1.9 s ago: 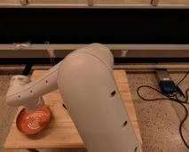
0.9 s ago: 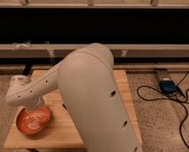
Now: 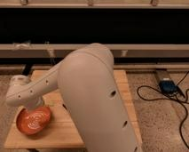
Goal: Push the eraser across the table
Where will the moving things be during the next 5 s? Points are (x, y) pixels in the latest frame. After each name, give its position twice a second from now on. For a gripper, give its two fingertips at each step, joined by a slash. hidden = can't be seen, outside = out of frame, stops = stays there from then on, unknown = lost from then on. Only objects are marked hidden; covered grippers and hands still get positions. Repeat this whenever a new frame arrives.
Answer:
black eraser with orange label: (72, 109) (72, 109) (72, 109) (72, 109) (72, 109) (72, 108) (71, 108) (68, 107) (64, 107) (60, 106) (58, 106)
robot's right gripper: (51, 107)/(29, 115) (61, 106)/(39, 112) (75, 109)/(57, 111) (80, 113)/(76, 112) (82, 117)/(81, 117) (82, 117)/(81, 117) (81, 114)/(80, 113) (78, 111)/(77, 111) (77, 110)/(76, 110) (70, 109)/(69, 109) (69, 112)/(68, 112)

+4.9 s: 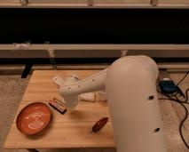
black eraser with orange label: (58, 106) (58, 106) (58, 105) (57, 105) (54, 104) (52, 102) (50, 101) (46, 98) (42, 96) (38, 95) (35, 93)
robot's right gripper: (69, 111)/(68, 111) (68, 114)/(67, 114) (66, 114)/(65, 114) (65, 113)/(64, 113) (61, 111)/(60, 111) (60, 110)/(59, 110) (59, 109)/(58, 109) (54, 103)/(52, 104) (50, 101)/(49, 101) (47, 99)/(46, 99) (45, 97)/(44, 97)

